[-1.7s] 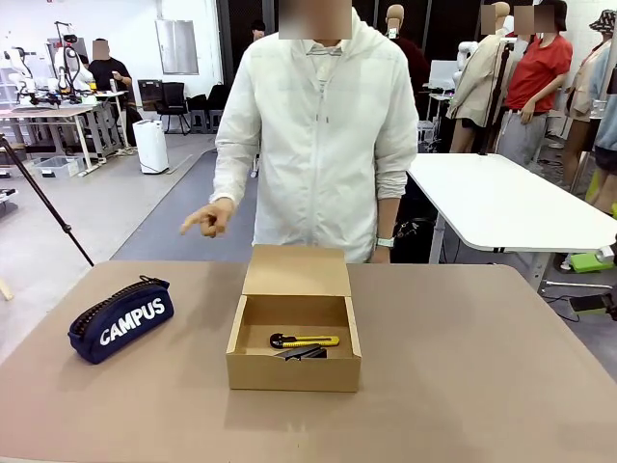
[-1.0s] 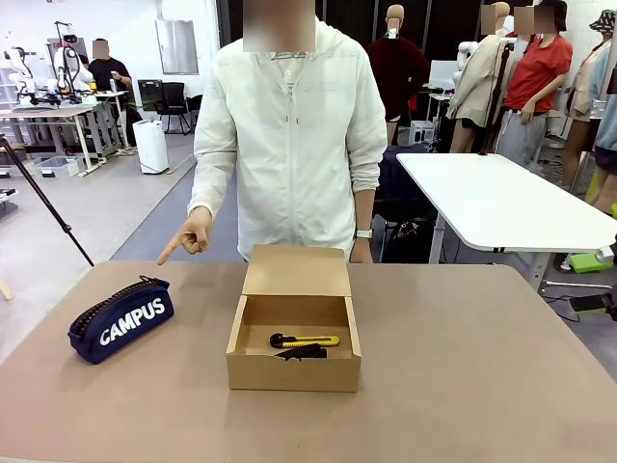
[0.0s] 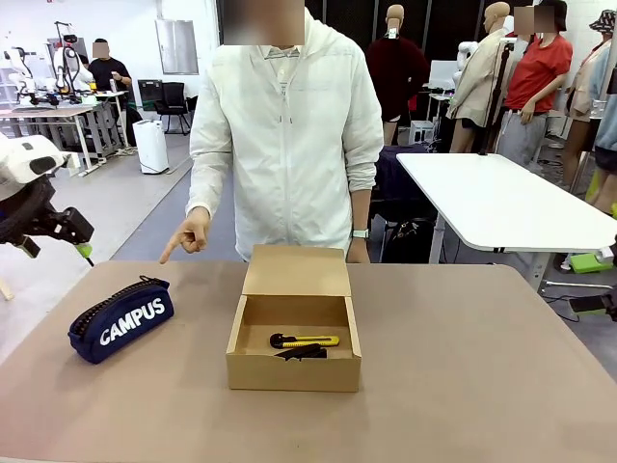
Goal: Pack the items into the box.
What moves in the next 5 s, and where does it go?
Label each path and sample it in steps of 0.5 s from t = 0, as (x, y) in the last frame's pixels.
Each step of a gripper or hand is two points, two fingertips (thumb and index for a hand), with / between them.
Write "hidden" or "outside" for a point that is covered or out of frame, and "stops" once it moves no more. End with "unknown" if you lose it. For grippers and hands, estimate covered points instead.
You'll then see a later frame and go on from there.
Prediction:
navy CAMPUS pencil case: (121, 320) (121, 320) (121, 320) (121, 320) (121, 320) (121, 320) (121, 320) (120, 319) (105, 294) (79, 258) (79, 250)
hand on the left: (199, 246)/(161, 262) (228, 256)/(206, 268) (252, 264)/(244, 272) (255, 264)/(248, 273) stops
hand on the right: (347, 259)/(355, 271) (350, 261)/(357, 273) (354, 263)/(359, 274) (357, 263)/(363, 275) stops
robot's left gripper: (83, 252)/(36, 251) (87, 256)/(41, 257) (117, 282)/(78, 280) (121, 287)/(84, 284) (114, 300)/(102, 280) (121, 309)/(105, 291) (133, 325)/(114, 309) (124, 326)/(114, 317) (110, 304)/(108, 303) (71, 249)/(69, 248) (76, 255)/(74, 255)

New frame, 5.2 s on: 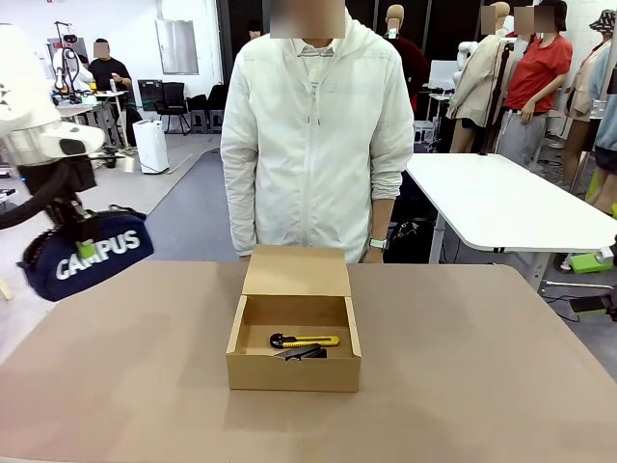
navy CAMPUS pencil case: (87, 254) (265, 273) (299, 290) (298, 321) (297, 334) stops
hand on the left: (257, 265)/(250, 274) outside (257, 265)/(250, 274) (257, 265)/(250, 274) outside outside outside (259, 266)/(252, 275) (259, 266)/(251, 275) (257, 266)/(249, 275) (263, 212)/(256, 221)
hand on the right: (362, 264)/(367, 276) (362, 264)/(367, 276) (362, 264)/(367, 276) (362, 264)/(367, 276) (362, 264)/(368, 276) (363, 264)/(368, 276) (363, 264)/(369, 276) (363, 264)/(369, 276) (363, 264)/(369, 276) (361, 264)/(367, 276) (358, 213)/(365, 225)
robot's left gripper: (91, 254)/(89, 253) (263, 275)/(263, 272) (292, 291)/(292, 289) (291, 325)/(292, 323) (291, 338)/(292, 334) (289, 332)/(293, 313) (271, 281)/(272, 256) (135, 231)/(137, 231) (32, 264)/(44, 285) (48, 264)/(58, 281) (45, 264)/(54, 282)

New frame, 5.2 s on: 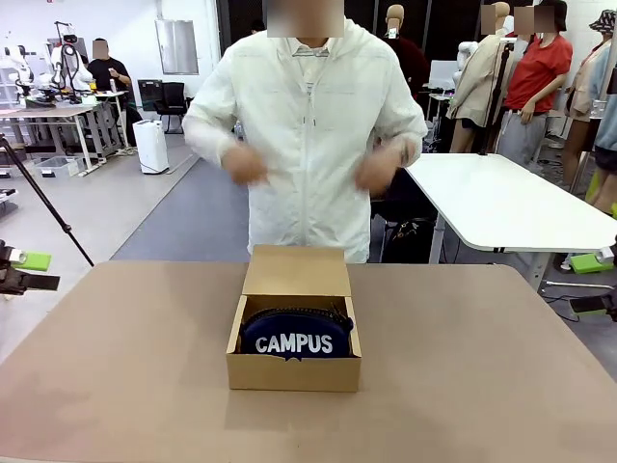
hand on the left: (267, 176)/(260, 185) (253, 113)/(240, 118) (281, 277)/(268, 292) (281, 262)/(268, 275) (276, 234)/(267, 247) (269, 242)/(261, 253) (262, 259)/(254, 269) (258, 266)/(250, 275) (257, 266)/(250, 275) outside outside
hand on the right: (357, 178)/(364, 191) (333, 114)/(345, 120) (291, 275)/(306, 297) (293, 257)/(306, 279) (302, 229)/(311, 250) (324, 238)/(331, 255) (349, 256)/(355, 269) (367, 260)/(372, 272) stops
robot's left gripper: (45, 264)/(54, 282) (45, 264)/(54, 282) (45, 264)/(54, 282) (82, 275)/(82, 290) (176, 271)/(170, 288) (175, 272)/(169, 289) (184, 262)/(177, 280) (215, 251)/(210, 267) (237, 252)/(238, 265) (249, 256)/(251, 274) (261, 257)/(263, 280)
robot's right gripper: (569, 307)/(570, 266) (569, 307)/(570, 266) (569, 307)/(570, 266) (531, 308)/(525, 269) (426, 325)/(404, 298) (428, 324)/(406, 297) (412, 303)/(391, 276) (372, 284)/(353, 260) (341, 282)/(330, 255) stops

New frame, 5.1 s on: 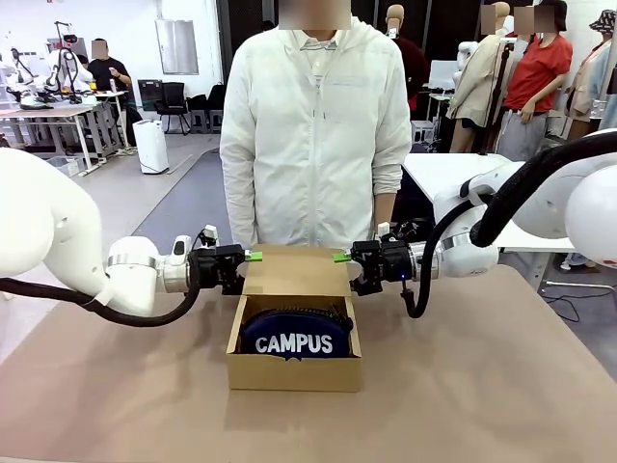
cardboard box with hinged lid: (294, 320) (294, 315) (295, 310) (295, 305) (295, 300) (295, 301) (294, 312) (293, 326) (294, 336) (294, 342) (294, 342)
robot's left gripper: (262, 259)/(264, 281) (265, 266)/(266, 281) (263, 259)/(264, 273) (260, 252)/(263, 263) (259, 252)/(261, 262) (260, 253)/(263, 262) (264, 261)/(270, 259) (261, 290)/(266, 279) (260, 298)/(266, 280) (242, 305)/(251, 282) (181, 308)/(191, 280)
robot's right gripper: (338, 286)/(334, 259) (333, 279)/(331, 259) (333, 278)/(332, 257) (338, 267)/(337, 248) (343, 264)/(342, 247) (341, 268)/(340, 251) (326, 277)/(320, 273) (323, 281)/(319, 287) (325, 292)/(324, 304) (345, 295)/(346, 312) (389, 283)/(390, 299)

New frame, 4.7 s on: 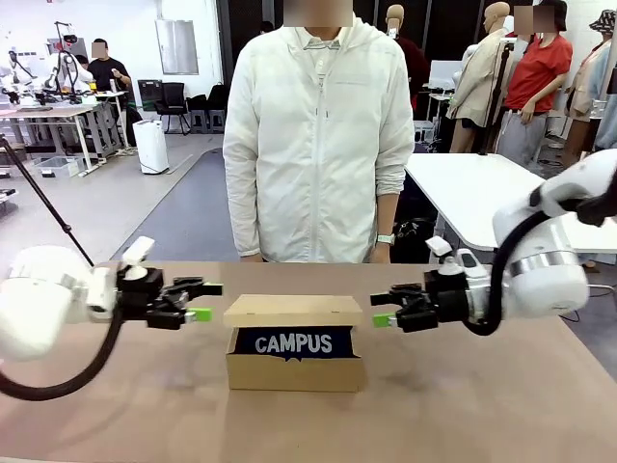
hand on the left: (262, 265)/(255, 274) (262, 265)/(255, 274) (262, 265)/(255, 274) (262, 265)/(255, 274) (264, 265)/(256, 274) (266, 265)/(258, 274) (271, 264)/(263, 274) (273, 264)/(266, 274) (273, 276)/(264, 290) (272, 310)/(260, 333) (267, 339)/(261, 351)
hand on the right: (370, 262)/(376, 274) (370, 262)/(376, 274) (370, 262)/(376, 274) (370, 262)/(376, 274) (371, 262)/(377, 274) (374, 262)/(379, 274) (377, 264)/(382, 275) (380, 264)/(385, 276) (360, 277)/(366, 292) (308, 308)/(313, 333) (307, 337)/(317, 355)
robot's left gripper: (216, 313)/(227, 288) (188, 283)/(191, 255) (257, 280)/(261, 250) (263, 345)/(275, 314) (263, 344)/(275, 313) (252, 311)/(267, 284) (210, 278)/(224, 276) (113, 253)/(129, 277) (99, 249)/(114, 275) stops
robot's right gripper: (367, 301)/(369, 319) (383, 257)/(381, 271) (329, 268)/(320, 285) (322, 302)/(316, 326) (322, 311)/(316, 337) (327, 285)/(322, 304) (382, 279)/(380, 264) (494, 295)/(503, 256) (517, 296)/(524, 257) stops

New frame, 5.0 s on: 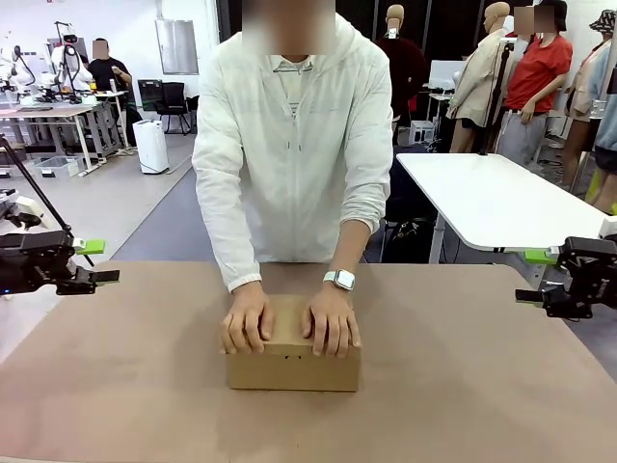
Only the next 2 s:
hand on the left: (267, 339)/(261, 351) (264, 343)/(259, 357) (270, 337)/(258, 354) (268, 275)/(266, 287) (255, 260)/(249, 268)
hand on the right: (307, 337)/(317, 355) (310, 337)/(319, 358) (308, 330)/(328, 359) (319, 265)/(327, 285) (357, 262)/(362, 273)

